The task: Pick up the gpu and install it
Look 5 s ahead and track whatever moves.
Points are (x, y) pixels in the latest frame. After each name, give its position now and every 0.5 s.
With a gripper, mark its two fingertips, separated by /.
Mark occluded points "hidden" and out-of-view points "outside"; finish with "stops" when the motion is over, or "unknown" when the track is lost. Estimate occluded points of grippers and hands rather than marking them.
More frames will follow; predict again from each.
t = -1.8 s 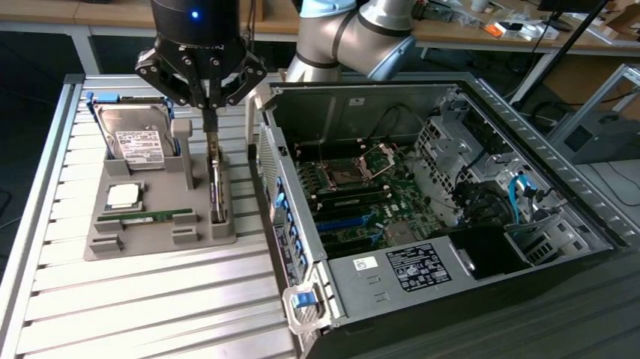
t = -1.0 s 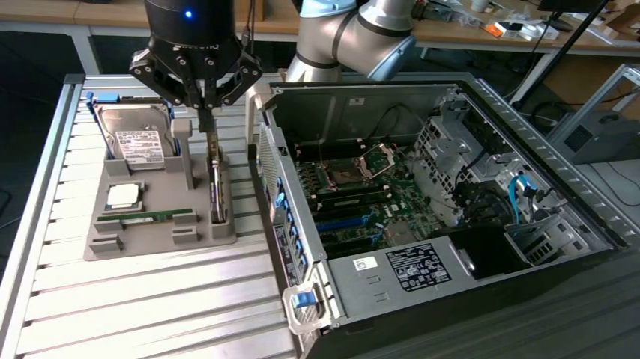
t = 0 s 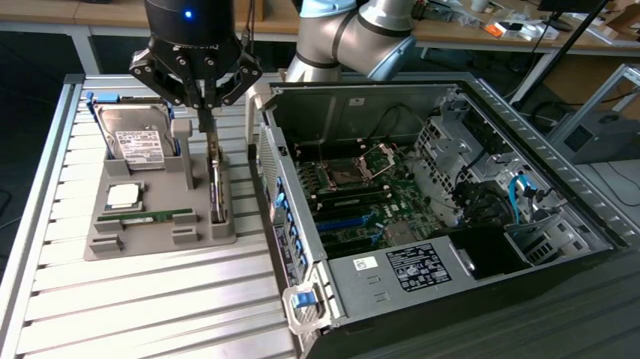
black two-finger gripper: (203, 132)/(210, 132) (200, 132)/(213, 132) (197, 133)/(215, 132) (194, 133)/(218, 132) (191, 134)/(221, 132) (191, 135)/(221, 133) stops

